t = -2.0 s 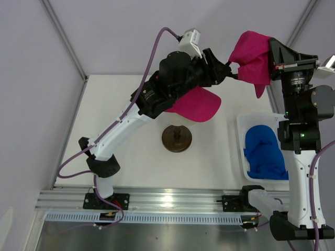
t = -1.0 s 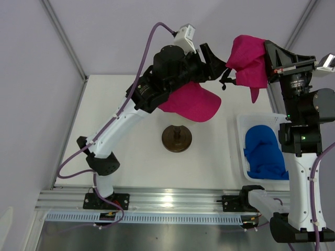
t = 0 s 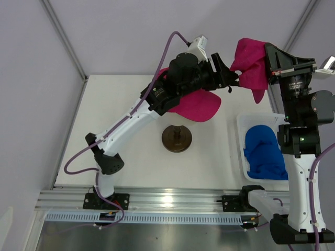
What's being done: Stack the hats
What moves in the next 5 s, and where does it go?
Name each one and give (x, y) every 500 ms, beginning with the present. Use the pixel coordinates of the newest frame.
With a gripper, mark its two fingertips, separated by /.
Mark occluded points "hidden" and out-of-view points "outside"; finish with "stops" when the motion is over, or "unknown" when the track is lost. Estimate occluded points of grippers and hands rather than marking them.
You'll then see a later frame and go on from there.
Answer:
pink cap with black strap: (252, 66) (248, 67) (205, 68) (183, 73) (182, 74) (182, 77) (180, 80) stops
robot's left gripper: (225, 78)/(238, 76) (224, 74)/(224, 74) (165, 41)/(165, 41) (155, 56)/(155, 56) (155, 62)/(155, 62) (149, 67)/(149, 67) (147, 71)/(147, 71) (152, 76)/(152, 76) (152, 74)/(152, 74) (153, 79)/(153, 79) (150, 87)/(150, 87)
robot's right gripper: (267, 44)/(267, 44) (266, 47)/(266, 47) (209, 53)/(209, 53) (164, 64)/(164, 64) (179, 52)/(179, 52) (170, 57)/(170, 57) (172, 58)/(192, 59) (217, 76)/(233, 85) (210, 85)/(220, 96) (212, 84)/(221, 96) (208, 88)/(216, 99)

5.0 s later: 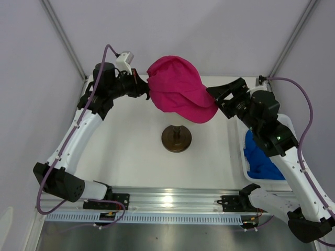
pink cap with black strap: (179, 81) (178, 83) (179, 87) (179, 90) (179, 90) stops
robot's left gripper: (150, 87)/(150, 87) (152, 87)/(152, 87) (151, 86)/(151, 86) (155, 81)/(155, 81) (158, 81)/(158, 81) (158, 82)/(158, 82) (151, 87)/(151, 87) (146, 84)/(146, 84) (148, 85)/(148, 85) stops
robot's right gripper: (208, 89)/(215, 100) (210, 92)/(211, 95) (211, 85)/(211, 85) (207, 96)/(207, 96) (206, 107)/(211, 112) (208, 97)/(214, 103) (204, 91)/(205, 93) (208, 94)/(208, 94) (210, 97)/(217, 105) (218, 79)/(226, 87) (213, 80)/(213, 80)

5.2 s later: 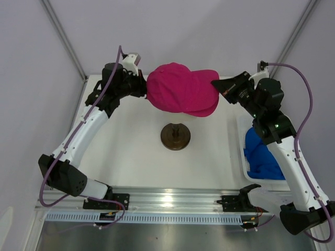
pink cap with black strap: (181, 88) (183, 93) (184, 96) (183, 96) (181, 96) (181, 97) (179, 96) (177, 94) stops
robot's left gripper: (150, 86)/(150, 86) (153, 87)/(153, 87) (150, 75)/(152, 75) (153, 77)/(154, 77) (153, 79)/(153, 79) (154, 78)/(154, 78) (142, 76)/(155, 77) (110, 57)/(130, 54) (96, 84)/(116, 80) (103, 111)/(122, 109) (110, 118)/(128, 117)
robot's right gripper: (214, 82)/(214, 82) (221, 98)/(221, 98) (218, 102)/(218, 102) (215, 104)/(215, 104) (213, 107)/(213, 107) (211, 110)/(211, 110) (221, 108)/(229, 119) (224, 82)/(242, 92) (260, 78)/(276, 91) (262, 127)/(277, 142) (262, 140)/(273, 155)

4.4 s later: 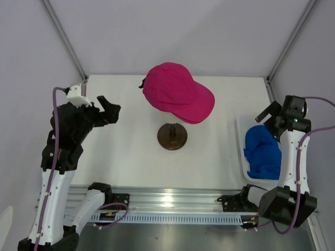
blue cap: (267, 159) (267, 159) (267, 159) (267, 159) (267, 159) (267, 159) (267, 159) (267, 159) (267, 156) (272, 127) (260, 82)
robot's left gripper: (100, 108)/(119, 106) (110, 117)/(128, 116) (110, 119)/(128, 119) (108, 119)/(126, 119) (111, 117)/(129, 116) (107, 116)/(126, 115) (110, 113)/(128, 113) (109, 108)/(128, 108) (107, 108)/(126, 107) (105, 96)/(125, 97) (132, 80)/(149, 87)
robot's right gripper: (259, 122)/(273, 136) (262, 140)/(274, 155) (269, 139)/(282, 154) (263, 151)/(276, 166) (267, 145)/(277, 162) (268, 143)/(278, 161) (271, 157)/(280, 176) (273, 154)/(280, 171) (268, 167)/(268, 167) (286, 108)/(286, 108) (266, 58)/(266, 58)

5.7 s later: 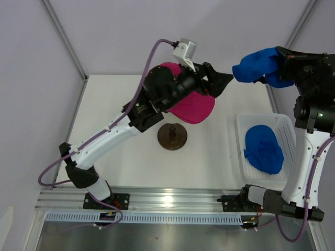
blue cap: (263, 67) (260, 72) (259, 79) (259, 82) (258, 85) (250, 73) (222, 67) (186, 68) (186, 79) (179, 74) (177, 72)
robot's left gripper: (214, 68)/(232, 75) (235, 89)/(253, 98) (240, 89)/(260, 90) (242, 88)/(263, 86) (250, 87)/(254, 87) (226, 71)/(230, 71) (199, 52)/(202, 52) (168, 64)/(170, 64) (161, 71)/(163, 71) (150, 62)/(152, 62) (150, 70)/(152, 70)
robot's right gripper: (279, 48)/(279, 48) (275, 52)/(275, 52) (276, 60)/(276, 60) (276, 65)/(276, 65) (270, 70)/(270, 70) (278, 70)/(278, 70) (231, 45)/(231, 45) (189, 31)/(196, 47) (218, 28)/(229, 37) (216, 57)/(231, 66) (214, 68)/(222, 76)

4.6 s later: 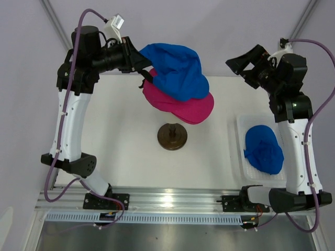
blue cap: (177, 72) (177, 73) (177, 73) (176, 73) (173, 74) (174, 77) (172, 79) (172, 82) (175, 85) stops
robot's left gripper: (149, 63)/(151, 63) (150, 71)/(152, 70) (150, 70)/(153, 70) (150, 70)/(152, 70) (149, 70)/(152, 70) (147, 71)/(150, 71) (146, 65)/(149, 65) (147, 63)/(149, 63) (152, 62)/(155, 62) (151, 69)/(155, 69) (151, 69)/(156, 70)
robot's right gripper: (226, 62)/(239, 72) (212, 69)/(219, 77) (204, 75)/(210, 83) (203, 80)/(208, 88) (207, 81)/(207, 82) (212, 79)/(212, 79) (211, 89)/(211, 89) (203, 97)/(203, 97) (207, 103)/(207, 103) (208, 96)/(214, 103) (204, 91)/(209, 99)

